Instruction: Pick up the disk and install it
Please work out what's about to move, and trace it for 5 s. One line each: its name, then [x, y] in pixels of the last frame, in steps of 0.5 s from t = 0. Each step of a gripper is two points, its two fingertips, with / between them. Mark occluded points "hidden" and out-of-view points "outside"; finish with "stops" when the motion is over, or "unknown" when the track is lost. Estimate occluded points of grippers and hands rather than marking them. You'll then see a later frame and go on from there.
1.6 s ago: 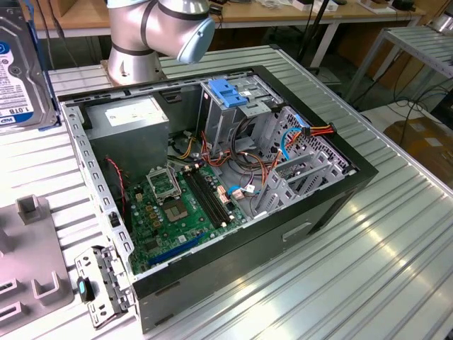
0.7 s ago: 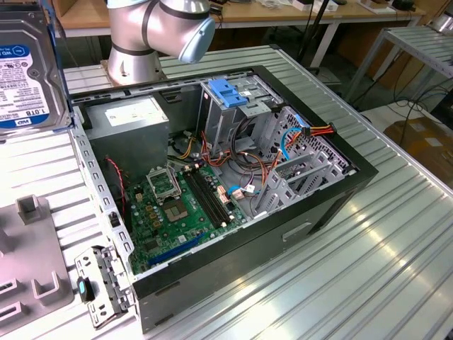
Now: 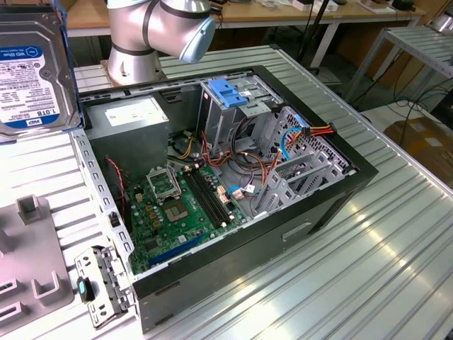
hard disk in blue caddy: [26, 72] [42, 72] [57, 72] [71, 70] [82, 69] [95, 68] [107, 66] [116, 66] [122, 67] [129, 69] [135, 72]
gripper: outside outside [11, 46]/[15, 61] [29, 45]/[34, 59] [46, 43]/[51, 57] [62, 42]/[68, 56] [78, 41]/[85, 54] [89, 40]/[96, 53] [95, 42]/[102, 54] [99, 44]/[106, 56] [108, 47]/[115, 60]

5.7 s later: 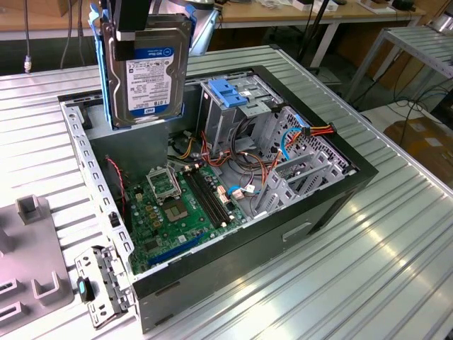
hard disk in blue caddy: [145, 72] [145, 72] [146, 73] [147, 74] [148, 76] [150, 78] [154, 83] [160, 89] [166, 91] [178, 89] [187, 87]
gripper: [120, 47]/[127, 60] [120, 47]/[127, 60] [120, 47]/[127, 60] [121, 49]/[128, 61] [122, 51]/[129, 64] [123, 53]/[131, 66] [125, 55]/[133, 68] [133, 66]/[141, 80] [140, 67]/[149, 81] [151, 66]/[160, 80] [165, 64]/[174, 77]

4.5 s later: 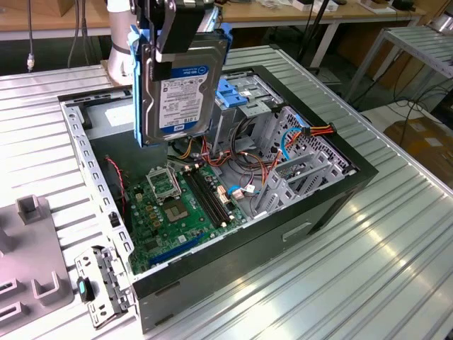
hard disk in blue caddy: [178, 89] [187, 87] [192, 87] [195, 89] [198, 92] [203, 97] [209, 103] [215, 109] [221, 115] [230, 117] [243, 115]
gripper: [151, 66]/[160, 80] [165, 64]/[174, 77] [171, 64]/[180, 77] [173, 65]/[182, 79] [176, 69]/[186, 83] [182, 76]/[192, 90] [187, 83]/[198, 98] [192, 89]/[203, 104] [198, 95]/[209, 111] [206, 97]/[218, 113] [224, 94]/[236, 109]

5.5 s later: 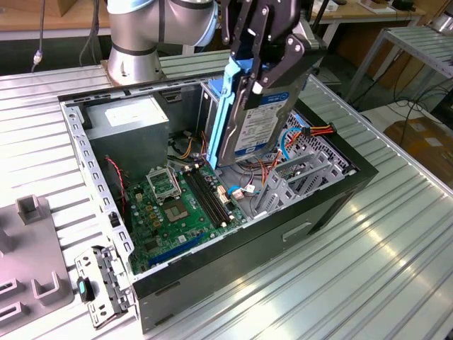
hard disk in blue caddy: [256, 113] [263, 115] [270, 117] [276, 122] [288, 121] [299, 121] [306, 122] [312, 122] [319, 123] [326, 123] [326, 124]
gripper: [238, 92]/[250, 106] [250, 91]/[263, 105] [255, 95]/[268, 109] [259, 99]/[272, 114] [273, 99]/[286, 113] [285, 98]/[298, 112] [292, 99]/[305, 113] [301, 101]/[315, 114] [312, 101]/[325, 114] [317, 102]/[330, 114] [316, 103]/[329, 115]

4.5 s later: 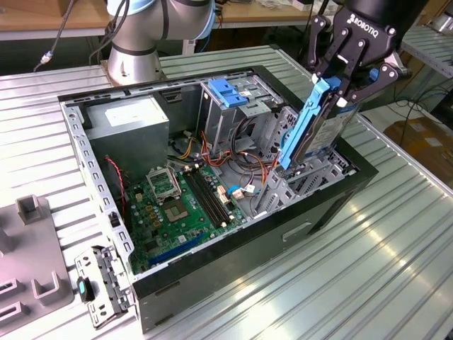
hard disk in blue caddy: [326, 123] [326, 124] [325, 125] [324, 127] [323, 130] [322, 131] [322, 132] [322, 132] [321, 134] [320, 136] [319, 138]
gripper: [317, 102]/[330, 114] [316, 103]/[329, 115] [315, 104]/[328, 117] [313, 109]/[326, 121] [312, 110]/[325, 123] [313, 111]/[325, 123] [313, 112]/[325, 124] [312, 113]/[325, 125] [311, 114]/[324, 126] [310, 116]/[323, 128] [309, 118]/[322, 130]

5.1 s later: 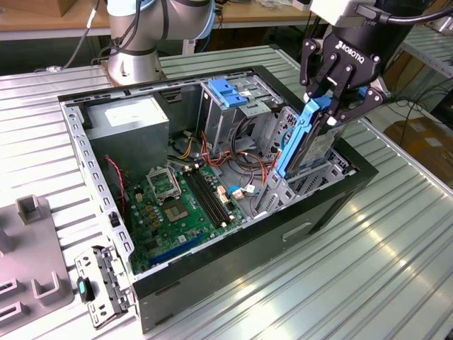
hard disk in blue caddy: [319, 138] [318, 139] [318, 138] [319, 137] [314, 145] [306, 160] [291, 185] stops
gripper: [309, 118]/[322, 131] [309, 120]/[321, 132] [309, 118]/[322, 131] [310, 117]/[323, 129] [310, 117]/[323, 129] [309, 115]/[324, 130] [307, 114]/[326, 132] [308, 124]/[321, 137] [313, 135]/[313, 135] [315, 137]/[315, 137] [318, 140]/[318, 140]

